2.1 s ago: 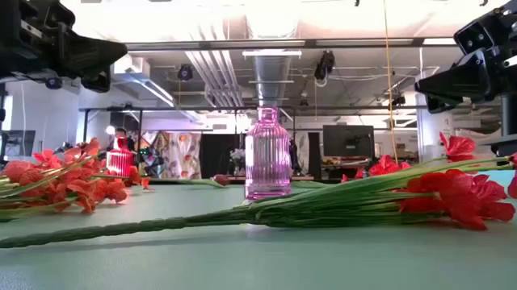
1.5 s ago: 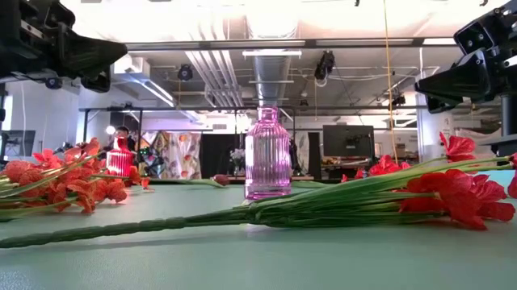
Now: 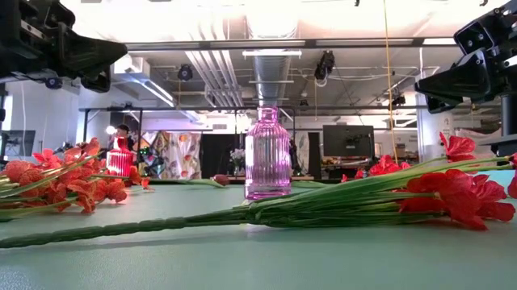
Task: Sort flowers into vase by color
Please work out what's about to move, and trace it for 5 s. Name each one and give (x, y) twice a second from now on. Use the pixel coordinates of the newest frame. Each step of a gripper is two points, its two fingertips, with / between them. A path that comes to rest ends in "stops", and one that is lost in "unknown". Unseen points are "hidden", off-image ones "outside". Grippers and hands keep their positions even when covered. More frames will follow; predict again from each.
robot's left gripper: (124, 49)/(124, 49) (124, 49)/(124, 49) (124, 49)/(124, 49) (118, 13)/(118, 13) (126, 6)/(126, 6) (158, 12)/(158, 12) (144, 43)/(144, 43) (61, 21)/(61, 20) outside/(1, 66) outside outside
robot's right gripper: (422, 97)/(420, 98) (422, 97)/(420, 98) (422, 97)/(420, 98) (421, 94)/(419, 95) (403, 38)/(401, 40) (389, 65)/(389, 66) (393, 66)/(393, 67) stops

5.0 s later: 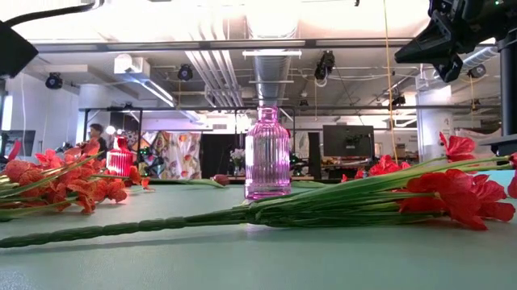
orange flower bunch: (55, 187) (55, 187) (55, 187) (55, 186) (55, 184) (55, 182) (108, 59) (151, 28) (218, 35) (234, 41) (235, 44)
robot's left gripper: outside outside outside outside outside outside outside outside outside (235, 8)/(235, 8) (237, 48)/(237, 48)
robot's right gripper: (393, 66)/(393, 67) (393, 66)/(393, 67) (393, 66)/(393, 67) (393, 66)/(393, 67) (393, 66)/(393, 67) (393, 66)/(393, 67) (393, 66)/(393, 67) (393, 65)/(393, 67) (393, 65)/(393, 67) (391, 70)/(392, 71) (383, 80)/(384, 81)

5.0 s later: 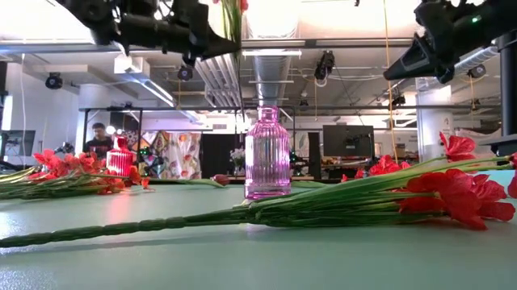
orange flower bunch: (235, 44) (244, 56) (248, 62) (252, 69) (256, 80) (261, 93) (265, 99) (267, 103) stops
robot's left gripper: (237, 48)/(237, 48) (259, 59)/(259, 59) (255, 73)/(255, 73) (253, 78)/(253, 78) (256, 89)/(256, 89) (253, 98)/(255, 94) (241, 111)/(245, 105) (221, 115)/(226, 108) (192, 131)/(198, 123) (165, 128)/(172, 123) (153, 113)/(160, 108)
robot's right gripper: (383, 80)/(384, 81) (363, 61)/(364, 61) stops

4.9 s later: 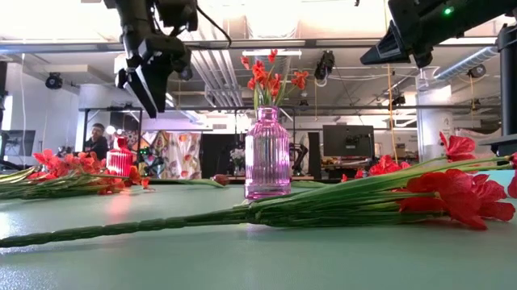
robot's left gripper: (154, 116)/(161, 111) (121, 106)/(131, 101) (113, 92)/(121, 85) (144, 64)/(141, 49) (149, 80)/(143, 71) (144, 113)/(137, 113) (141, 114)/(138, 112) (128, 120)/(121, 121) (123, 124)/(116, 128) (113, 134)/(106, 139) (113, 134)/(106, 139)
robot's right gripper: (362, 60)/(362, 60) (363, 63)/(364, 64) (361, 62)/(361, 63) (374, 41)/(373, 43) (397, 97)/(398, 98) (425, 101)/(426, 102) (401, 104)/(410, 105) (380, 124)/(393, 124) (393, 158)/(408, 152) (385, 174)/(400, 168) (391, 187)/(406, 181)

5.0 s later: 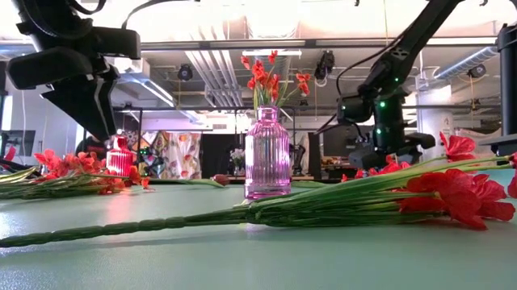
red flower bunch: (382, 175) (376, 177) (378, 170) (371, 134) (358, 83) (333, 29) (300, 37) (273, 44) (268, 44) (270, 46) (268, 53)
robot's left gripper: (113, 134)/(106, 139) (113, 134)/(106, 138) (113, 134)/(107, 138) (114, 133)/(109, 138) (116, 133)/(111, 137) (120, 132)/(116, 135) (123, 130)/(120, 133) stops
robot's right gripper: (391, 187)/(406, 181) (393, 186)/(395, 186) (390, 173)/(391, 173) (377, 134)/(378, 134) (369, 90)/(370, 90) (331, 19)/(332, 20) outside (275, 3)/(275, 4) (272, 3)/(272, 4) (269, 10)/(270, 11) (266, 17)/(267, 19)

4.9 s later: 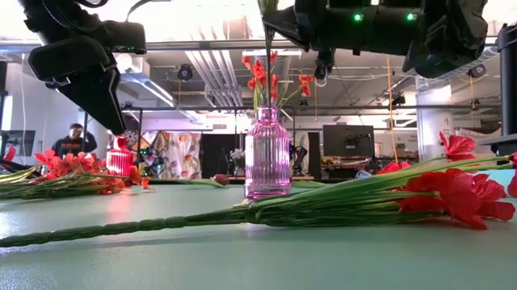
red flower bunch: (269, 50) (263, 63) (267, 85) (265, 86) stops
pink tulip with green stem: (339, 187) (339, 187) (339, 187) (339, 187) (339, 187) (339, 187) (339, 187) (339, 187) (341, 187) (357, 180) (352, 127)
robot's left gripper: (123, 130)/(120, 133) (119, 132)/(115, 134) (57, 118)/(51, 116) (18, 109)/(25, 109) (28, 111)/(38, 112) (58, 112)/(60, 104) (84, 110)/(84, 104) (98, 108)/(95, 106) (109, 106)/(107, 105) (116, 104)/(114, 102) (109, 69)/(97, 47)
robot's right gripper: (266, 17)/(267, 18) (261, 31)/(266, 38) (286, 42)/(291, 53) (325, 39)/(327, 55) (350, 57)/(352, 78) (400, 98)/(403, 119) (376, 139)/(389, 146) (340, 170)/(353, 174) (349, 190)/(355, 190) (374, 174)/(374, 174) (380, 120)/(380, 120)

